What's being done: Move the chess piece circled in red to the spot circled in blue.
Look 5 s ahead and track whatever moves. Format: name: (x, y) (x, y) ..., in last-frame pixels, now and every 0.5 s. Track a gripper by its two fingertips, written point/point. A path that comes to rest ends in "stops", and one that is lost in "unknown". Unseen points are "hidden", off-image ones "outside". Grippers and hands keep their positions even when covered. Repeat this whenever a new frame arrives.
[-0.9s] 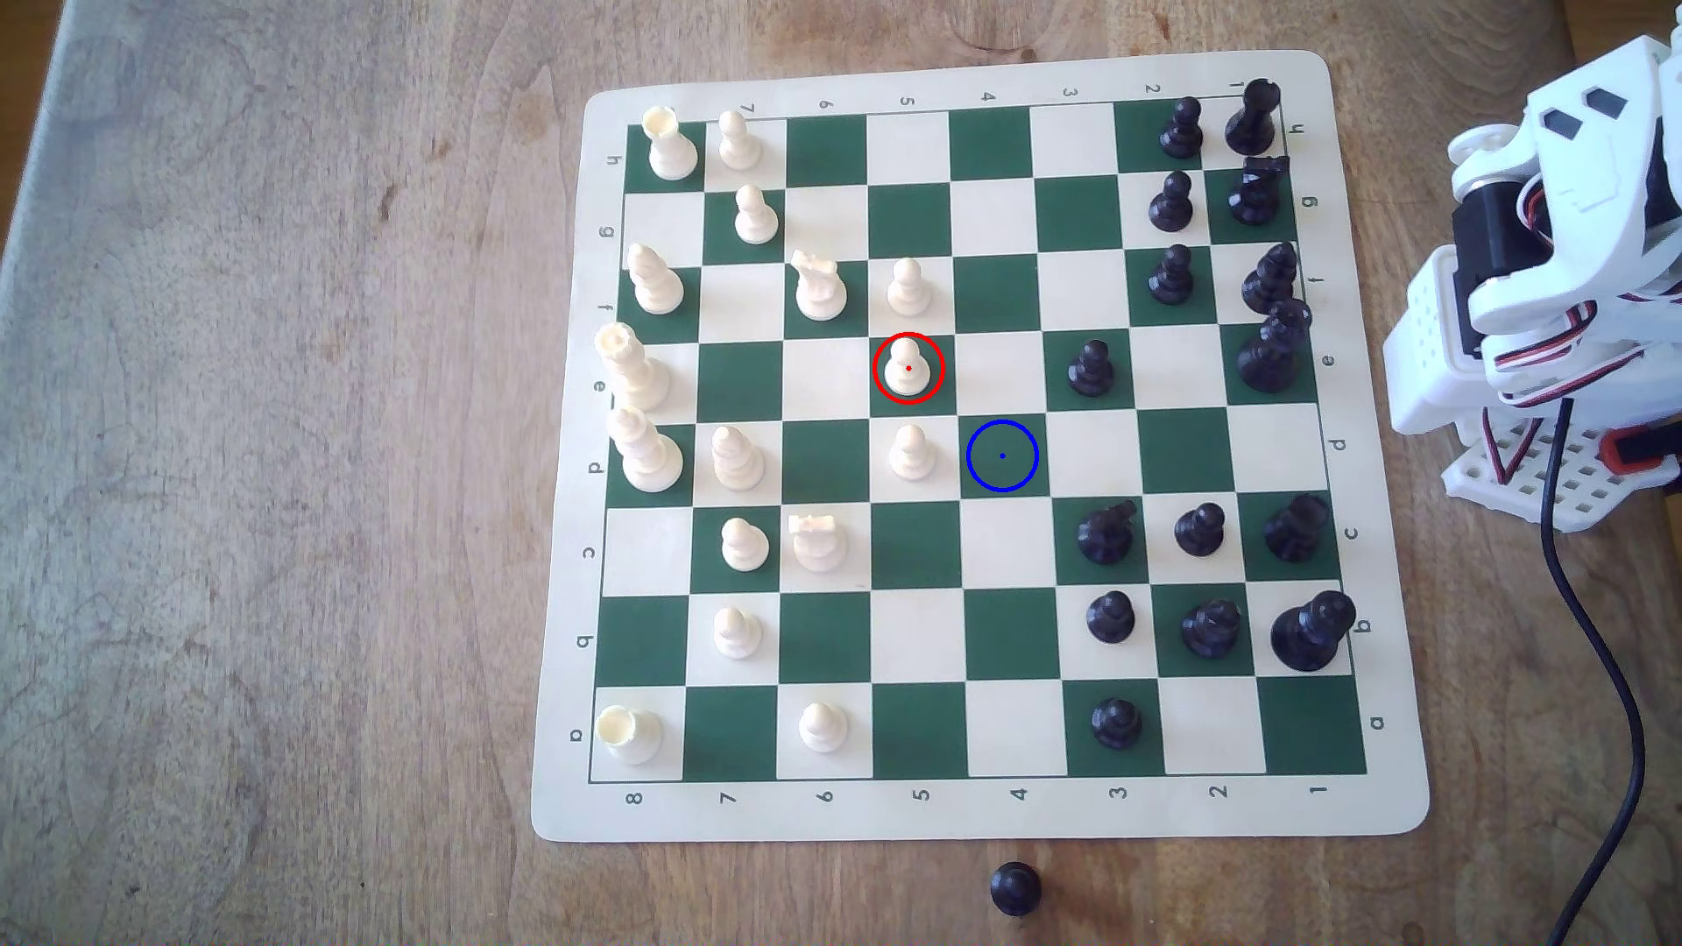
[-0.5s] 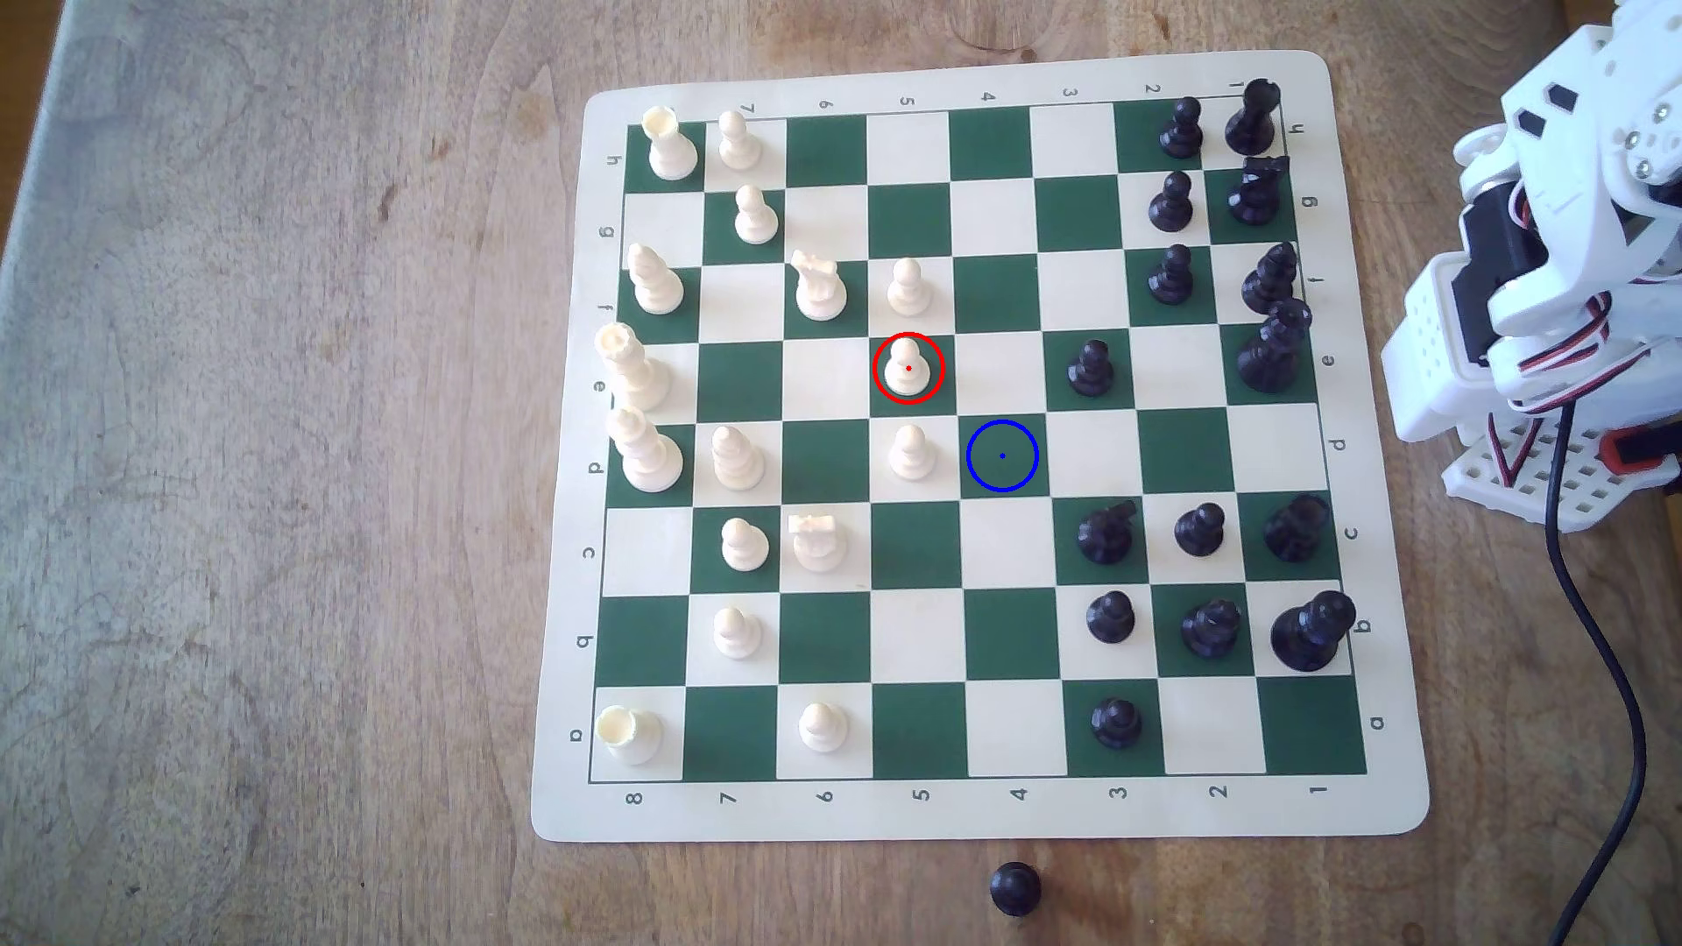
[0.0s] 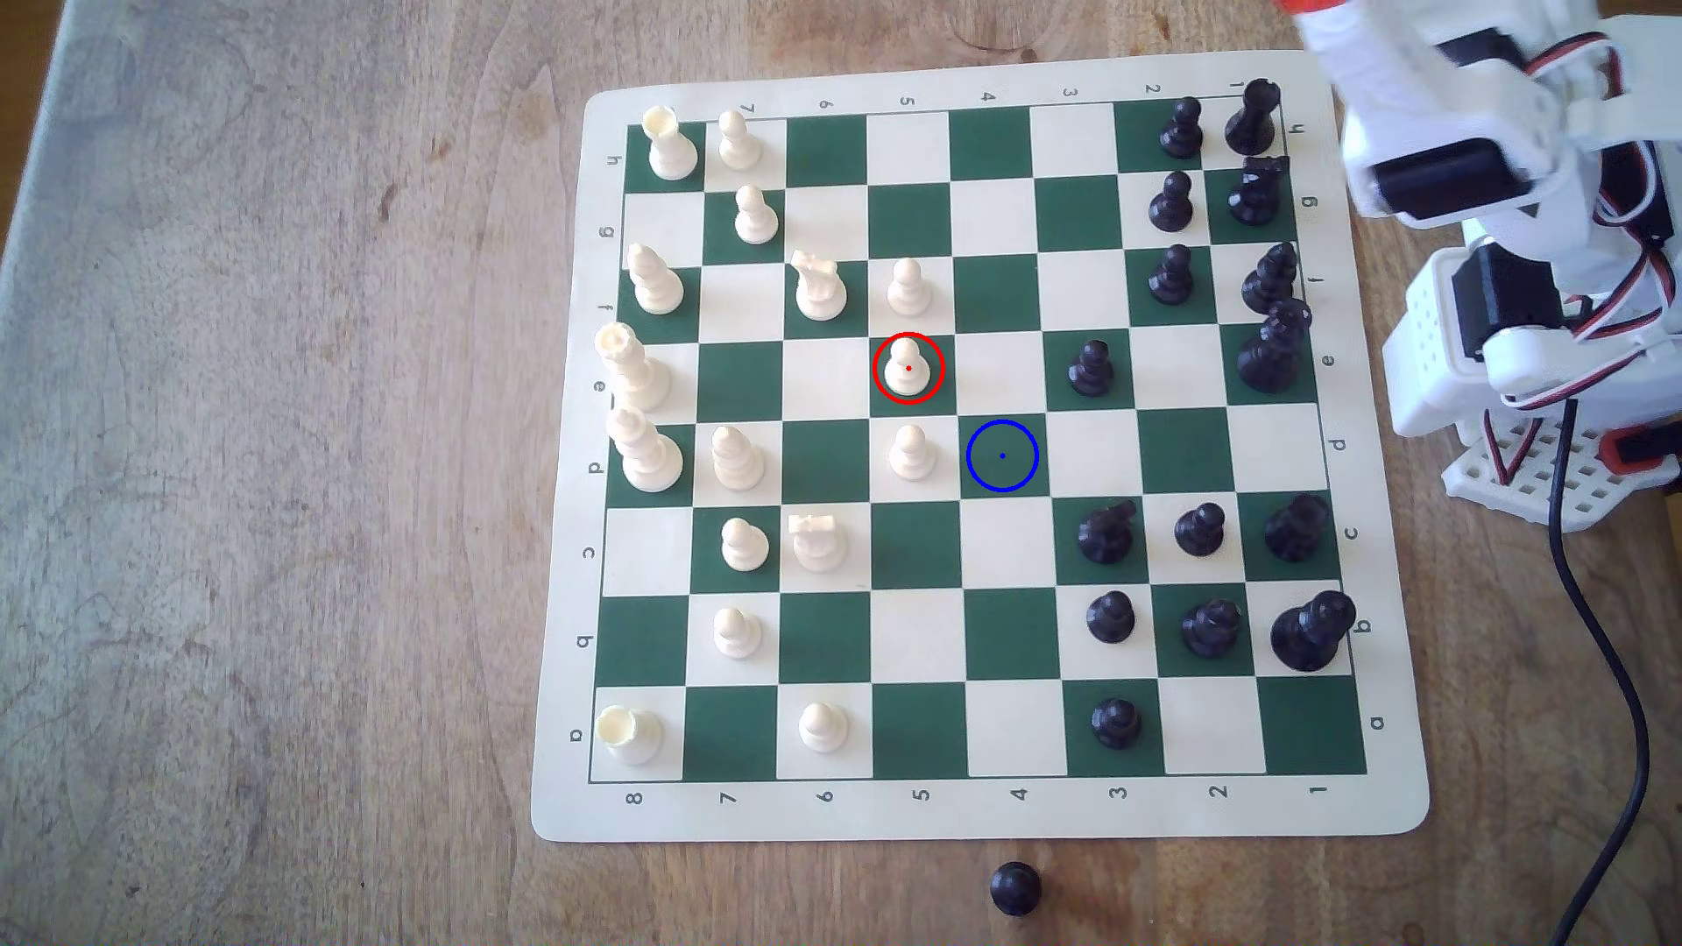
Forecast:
white pawn: (907, 368) (907, 368) (907, 368) (907, 368) (907, 368) (907, 368) (907, 368) (907, 368) (907, 368) (909, 349) (952, 349)
gripper: outside (1017, 32)/(1016, 45) (971, 126)/(957, 196) (955, 207)/(943, 258) (915, 272)/(903, 319) (924, 324)/(916, 361) (896, 333)/(888, 370) (883, 348)/(876, 383) (879, 356)/(874, 383) (880, 356)/(878, 368) (910, 307)/(908, 321)

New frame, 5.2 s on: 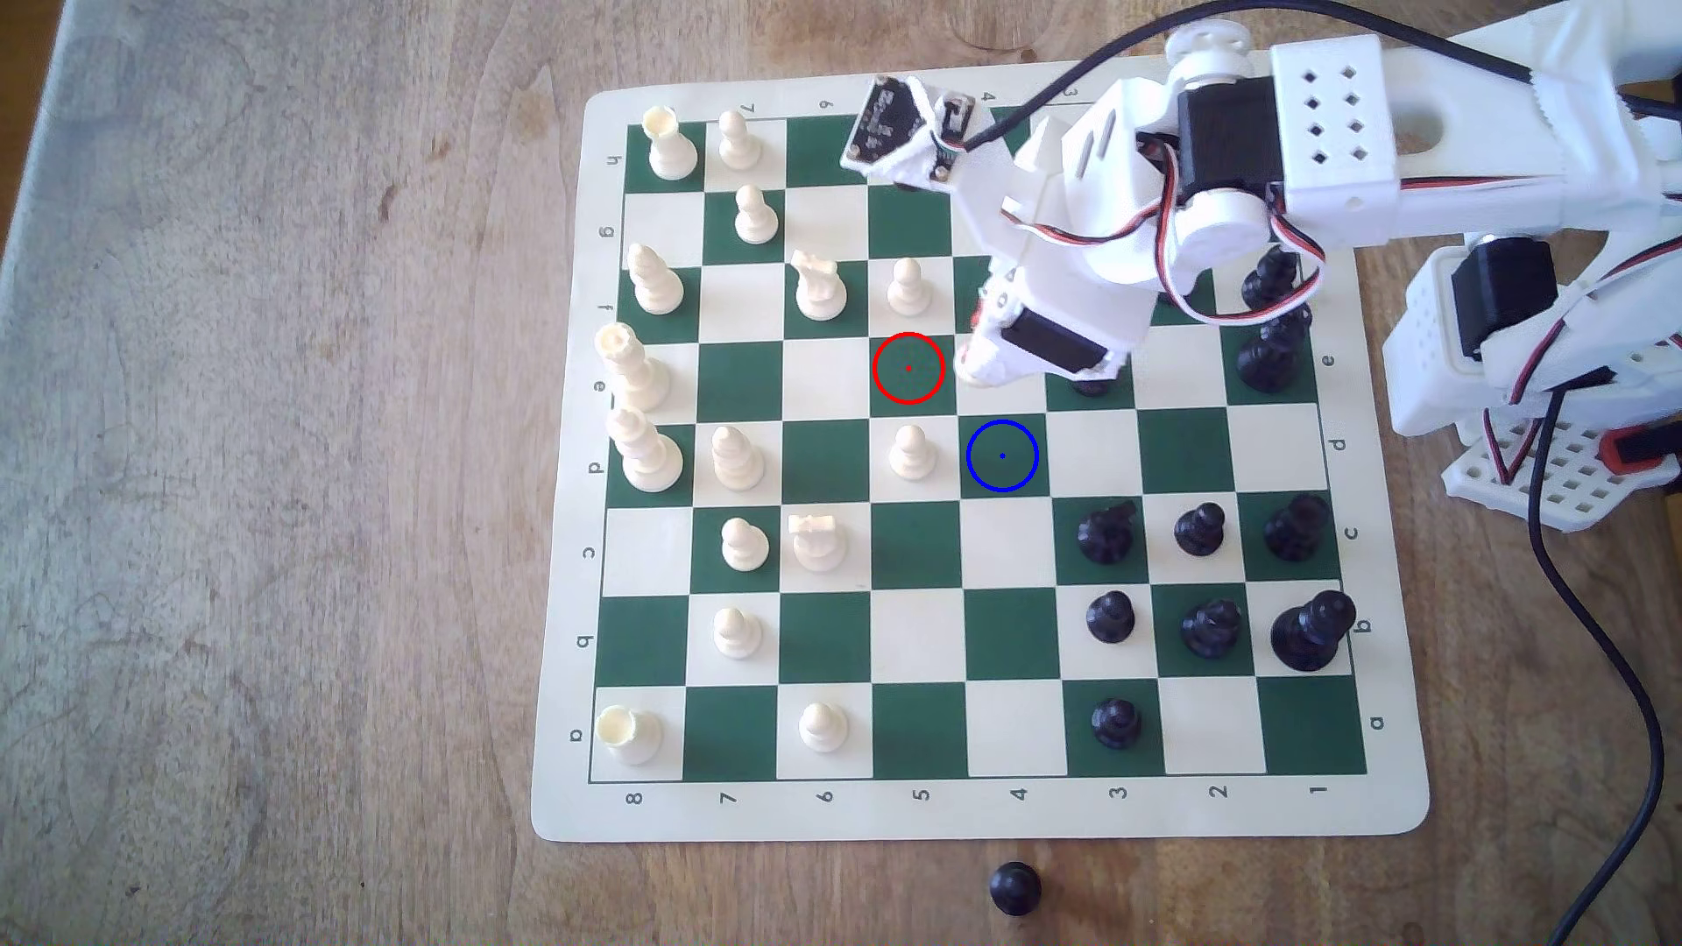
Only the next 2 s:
white pawn: (980, 355) (996, 431) (1002, 452) stops
gripper: (963, 341)/(962, 355) (976, 429)/(977, 444) (976, 438)/(976, 452) (972, 429)/(973, 442) (973, 426)/(973, 498)

